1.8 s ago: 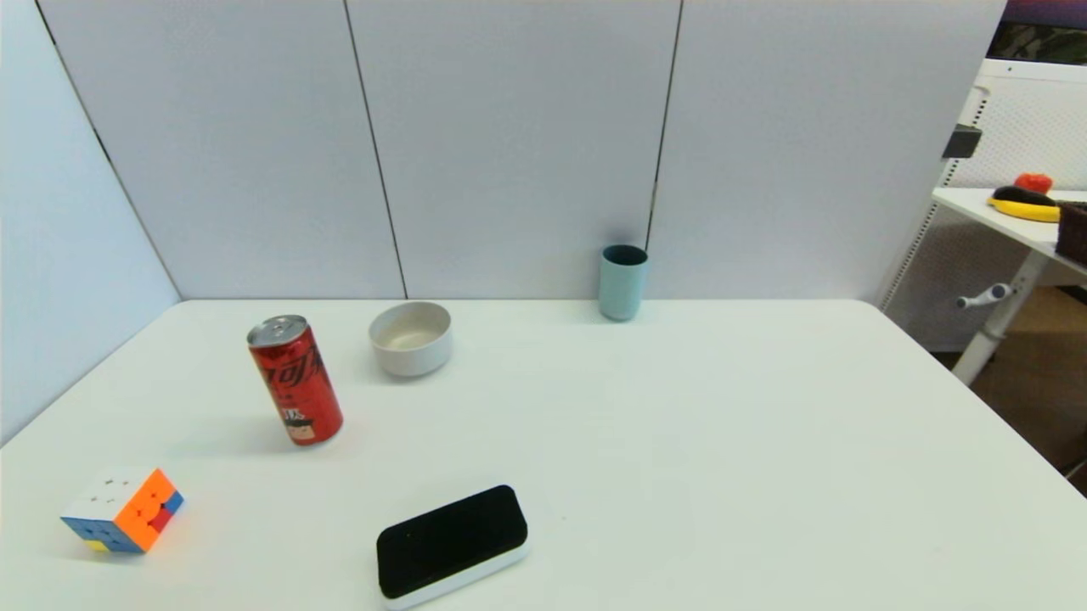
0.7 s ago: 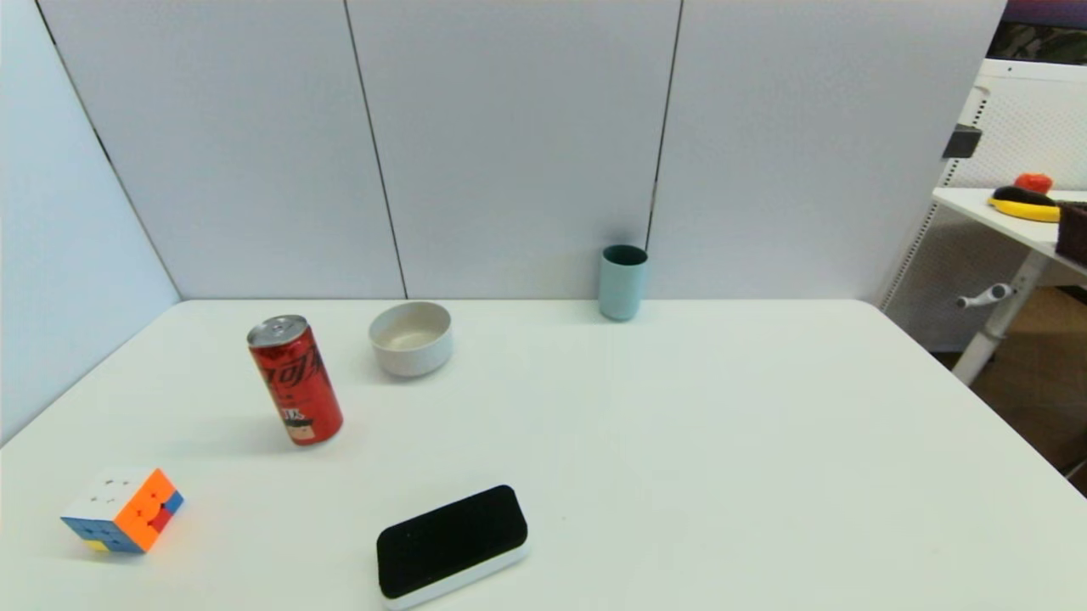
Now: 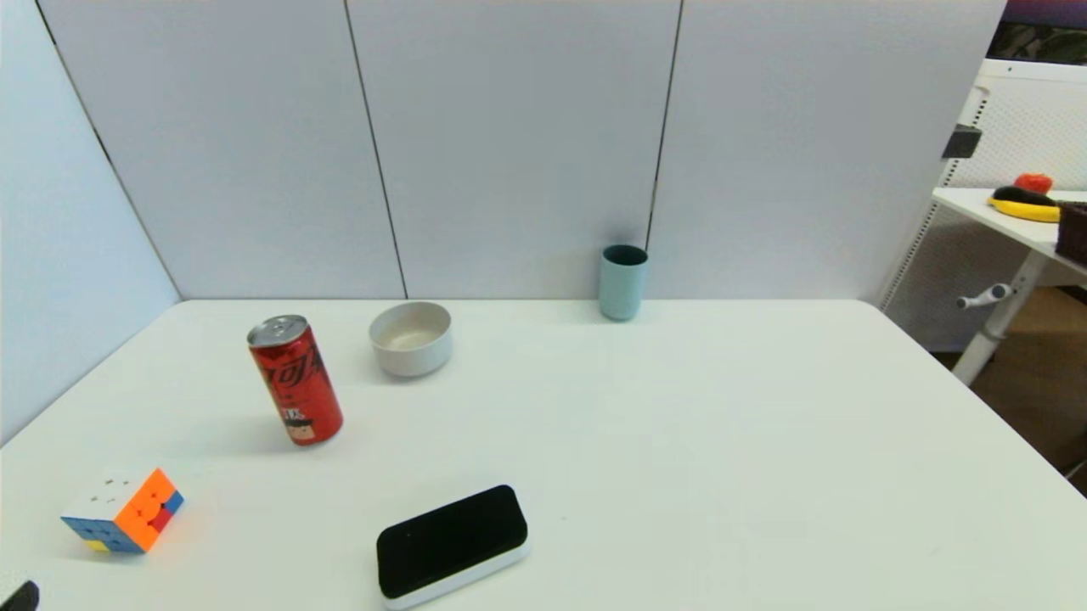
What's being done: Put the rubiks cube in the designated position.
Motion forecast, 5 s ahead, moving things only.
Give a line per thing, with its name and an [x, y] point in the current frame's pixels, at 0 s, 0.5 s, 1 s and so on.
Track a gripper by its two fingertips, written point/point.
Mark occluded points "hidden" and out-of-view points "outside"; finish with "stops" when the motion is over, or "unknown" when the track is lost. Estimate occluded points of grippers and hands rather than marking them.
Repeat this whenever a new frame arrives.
rubiks cube: [122, 511] [122, 511] [122, 511] [122, 511] [122, 511] [122, 511] [122, 511] [122, 509] [119, 501] [119, 477] [129, 393]
robot's left gripper: outside/[7, 605] outside/[55, 389] [35, 371]/[152, 394] [100, 418]/[189, 446] [77, 450]/[162, 480] [70, 478]/[155, 506] [71, 494]/[156, 521] [79, 501]/[161, 526] [99, 507]/[145, 521] [86, 474]/[133, 488] [92, 374]/[144, 390]

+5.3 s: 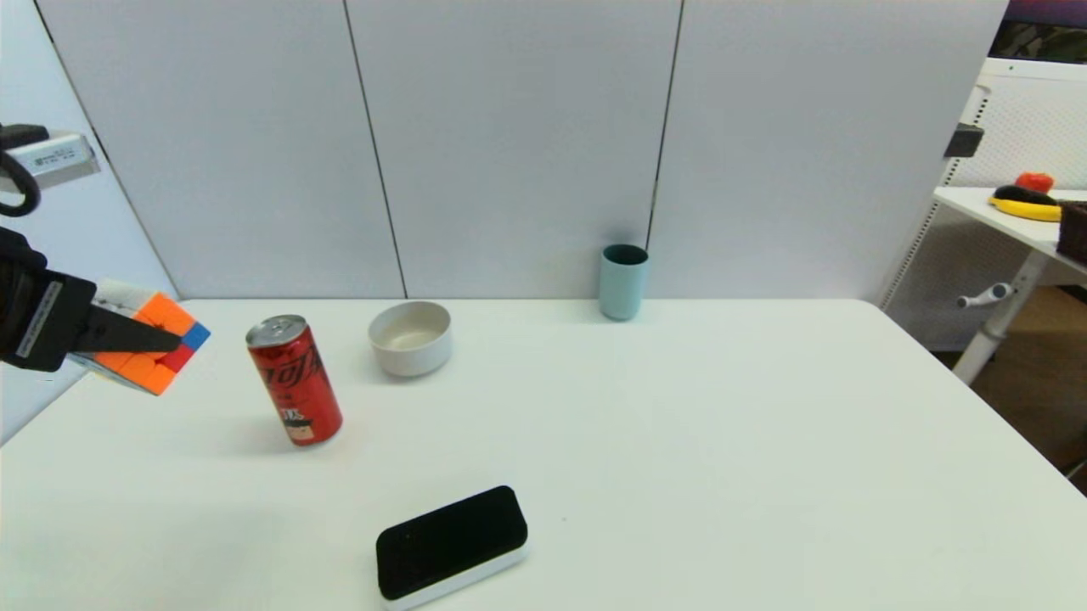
rubiks cube: [136, 338] [271, 290] [408, 307] [447, 314] [486, 320] [486, 323] [485, 326] [487, 335] stops
robot's left gripper: [115, 325]/[169, 342] [267, 279]/[315, 290] [404, 300]/[446, 309] [466, 312]/[502, 320] [485, 312]/[518, 322] [478, 314]/[512, 324] [479, 316]/[513, 324] [475, 318]/[518, 329] [468, 308]/[523, 321] [449, 242]/[518, 255] [295, 232]/[391, 262]

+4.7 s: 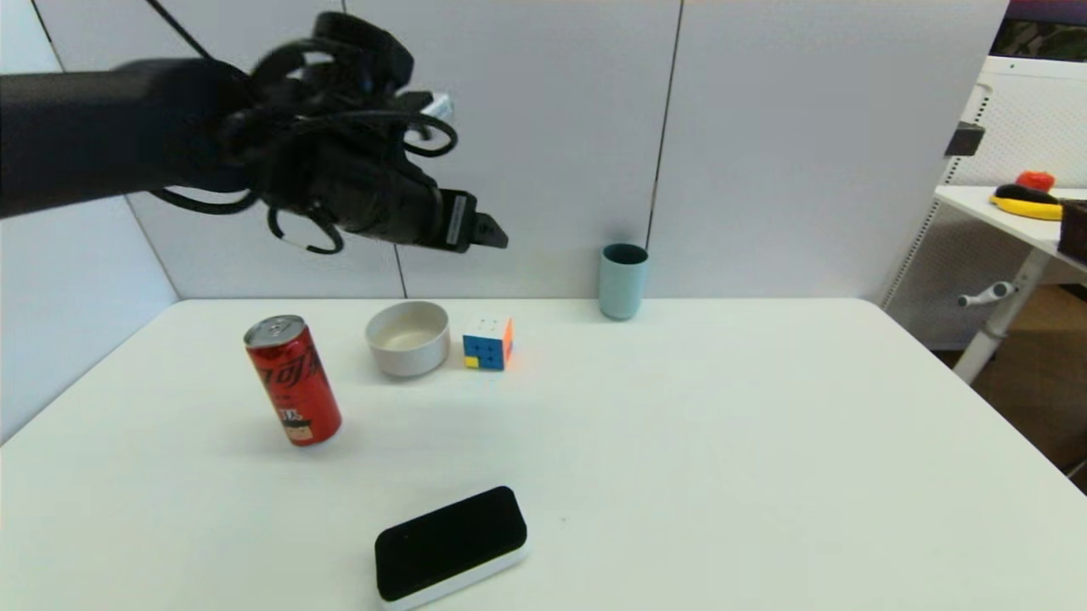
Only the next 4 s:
robot's left gripper: [425, 221]/[500, 236] [168, 289]/[273, 337] outside outside outside outside outside stops

